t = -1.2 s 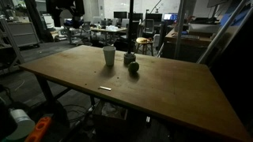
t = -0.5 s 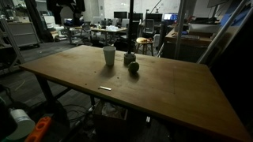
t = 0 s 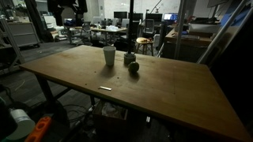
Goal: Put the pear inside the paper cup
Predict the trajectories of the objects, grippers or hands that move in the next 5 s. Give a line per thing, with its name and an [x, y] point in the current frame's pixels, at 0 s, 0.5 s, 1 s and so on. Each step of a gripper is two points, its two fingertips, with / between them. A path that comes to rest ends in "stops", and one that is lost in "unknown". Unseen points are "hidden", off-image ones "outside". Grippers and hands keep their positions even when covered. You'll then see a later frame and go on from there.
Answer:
green pear: [134, 67] [134, 67] [134, 67] [134, 67] [134, 67] [134, 67] [134, 67] [135, 66] [136, 54] [127, 41] [116, 28]
gripper: [82, 27]/[63, 27] [106, 34]/[82, 34] [118, 35]/[97, 37] [126, 38]/[109, 41] [132, 48]/[118, 52] [134, 55]/[121, 58] [139, 63]/[127, 66] [141, 66]/[132, 68] [142, 54]/[132, 56] [132, 35]/[121, 39] [121, 25]/[112, 30]

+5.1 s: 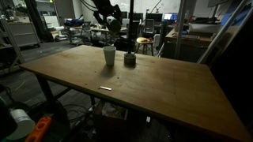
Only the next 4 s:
green pear: [115, 26] [111, 27] [114, 32] [112, 37] [109, 41] [109, 45] [109, 48] [109, 50] [109, 51]
gripper: [120, 25]/[111, 29] [117, 25]/[108, 30] [119, 32]/[112, 36] [117, 39]/[111, 43] [113, 39]/[106, 43] [114, 45]/[108, 48] [119, 42]/[110, 47] [117, 34]/[106, 38] [114, 29]/[101, 32]

